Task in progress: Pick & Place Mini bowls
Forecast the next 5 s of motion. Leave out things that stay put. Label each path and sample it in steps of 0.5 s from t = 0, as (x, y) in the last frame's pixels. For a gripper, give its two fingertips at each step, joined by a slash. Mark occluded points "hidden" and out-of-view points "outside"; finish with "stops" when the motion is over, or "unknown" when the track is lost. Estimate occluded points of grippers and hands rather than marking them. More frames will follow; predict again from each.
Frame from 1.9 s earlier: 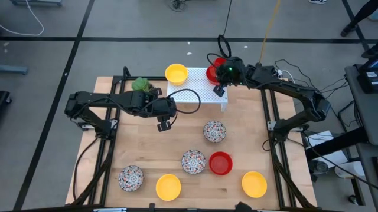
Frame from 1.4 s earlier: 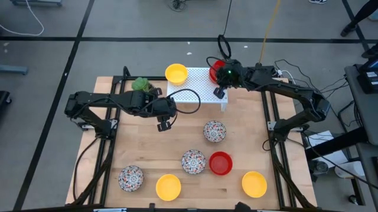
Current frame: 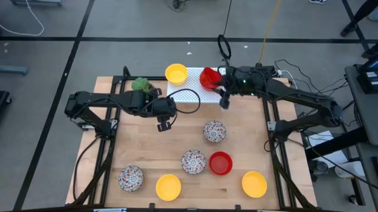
floral patterned bowl: (214, 131) (214, 131) (214, 131) (214, 131) (214, 131) (214, 131) (214, 127) (200, 114) (198, 104) (197, 94) (195, 94)
robot's left gripper: (167, 107)/(169, 113) (173, 118)/(174, 124) (181, 135)/(182, 141) (181, 140)/(181, 146) (183, 130)/(183, 136) (182, 130)/(183, 136) (181, 135)/(182, 141) (174, 128)/(175, 133) (168, 126)/(169, 132) stops
robot's right gripper: (211, 89)/(212, 85) (216, 124)/(216, 120) (217, 142)/(216, 138) (215, 144)/(214, 140) (219, 144)/(217, 140) (217, 141)/(216, 137) (214, 137)/(214, 136) (199, 124)/(199, 123) (197, 102)/(197, 102) (195, 105)/(195, 104) (193, 104)/(193, 104)

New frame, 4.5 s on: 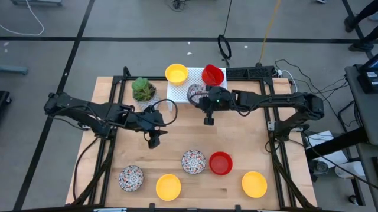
floral patterned bowl: (197, 94) (195, 94) (196, 92) (198, 90) (196, 91) (194, 88) stops
robot's left gripper: (167, 126)/(168, 132) (166, 126)/(168, 132) (166, 126)/(167, 132) (166, 126)/(167, 132) (166, 126)/(167, 132) (166, 126)/(167, 132) (166, 126)/(167, 132) (153, 151)/(154, 156) (144, 173)/(148, 175) (138, 183)/(143, 184) (135, 182)/(136, 183)
robot's right gripper: (195, 105)/(195, 104) (193, 104)/(193, 104) (194, 103)/(194, 103) (196, 101)/(196, 101) (195, 101)/(195, 99) (195, 101)/(197, 95) (197, 99)/(199, 92) (198, 106)/(200, 98) (199, 108)/(201, 100) (200, 109)/(202, 101) (203, 111)/(204, 104)

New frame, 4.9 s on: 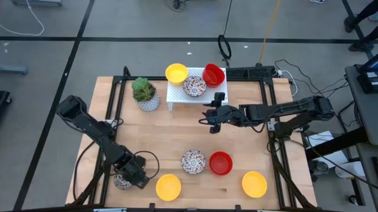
floral patterned bowl: (124, 178) hidden hidden (182, 97) (189, 82) (193, 82) (193, 82) (194, 81) (194, 83) stops
robot's left gripper: (136, 183)/(138, 184) (143, 172)/(143, 172) (169, 150)/(169, 151) (182, 109)/(182, 110) (190, 93)/(190, 94) (192, 93)/(192, 94) (191, 91)/(191, 91) (192, 88)/(193, 90) (194, 88)/(194, 91) (190, 85)/(192, 94) (170, 87)/(173, 94)
robot's right gripper: (202, 111)/(204, 104) (203, 110)/(204, 104) (211, 98)/(214, 92) (216, 97)/(219, 91) (216, 98)/(219, 92) (216, 100)/(218, 95) (216, 100)/(218, 95) (216, 100)/(218, 95) (216, 100)/(218, 95) (215, 99)/(218, 94) (214, 78)/(219, 74)

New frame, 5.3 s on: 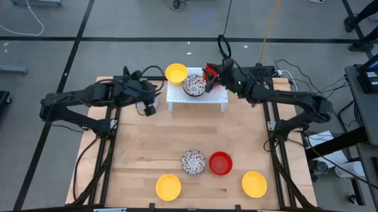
yellow bowl: (168, 187) (168, 187) (168, 187) (168, 187) (168, 187) (168, 187) (168, 187) (167, 181) (169, 153) (172, 109) (171, 75)
robot's left gripper: (159, 86)/(161, 92) (149, 86)/(151, 91) (150, 91)/(153, 95) (158, 111)/(160, 115) (160, 148)/(161, 152) (159, 171)/(160, 177) (163, 172)/(165, 179) (162, 174)/(162, 175) (166, 145)/(166, 145) (170, 96)/(171, 96) (164, 62)/(164, 63)
robot's right gripper: (204, 67)/(208, 63) (202, 69)/(206, 66) (204, 75)/(207, 71) (208, 117)/(210, 111) (211, 133)/(213, 127) (212, 135)/(214, 130) (212, 136)/(213, 130) (212, 136)/(213, 130) (212, 135)/(213, 129) (216, 127)/(217, 121) (217, 117)/(219, 112)

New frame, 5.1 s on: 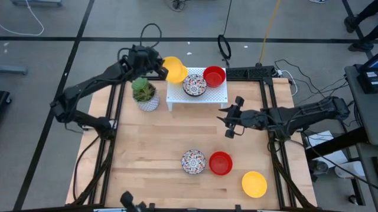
red bowl: (220, 163) (220, 163) (220, 163) (220, 163) (220, 163) (220, 162) (218, 160) (213, 120) (217, 79) (217, 72) (216, 73)
robot's left gripper: (164, 61)/(165, 61) (167, 62)/(168, 62) (171, 65)/(171, 65) (182, 90)/(182, 91) (186, 113)/(187, 113) (185, 121)/(185, 122) (182, 123)/(182, 124) (179, 122)/(179, 122) stops
robot's right gripper: (217, 116)/(219, 110) (217, 112)/(219, 107) (217, 115)/(219, 110) (218, 134)/(219, 128) (219, 154)/(219, 149) (218, 156)/(218, 151) (218, 152)/(218, 152) (214, 110)/(214, 110) (223, 66)/(223, 66) stops

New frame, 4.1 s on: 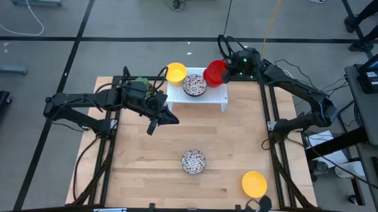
floral patterned bowl: (193, 162) (193, 162) (193, 162) (193, 162) (193, 162) (193, 162) (193, 162) (193, 161) (190, 164) (189, 141) (189, 112)
robot's left gripper: (179, 121)/(179, 122) (179, 122)/(179, 123) (179, 122)/(178, 123) (177, 138)/(177, 138) (184, 145)/(184, 146) (191, 140)/(191, 146) (192, 142)/(193, 151) (192, 146)/(192, 154) (192, 154)/(192, 154) (193, 139)/(193, 140) (189, 101)/(189, 102)
robot's right gripper: (224, 65)/(224, 65) (221, 66)/(221, 66) (220, 65)/(222, 63) (218, 68)/(221, 64) (208, 91)/(210, 87) (208, 108)/(209, 103) (208, 117)/(209, 112) (209, 119)/(210, 114) (209, 119)/(210, 114) (212, 118)/(213, 113) (219, 115)/(219, 110)

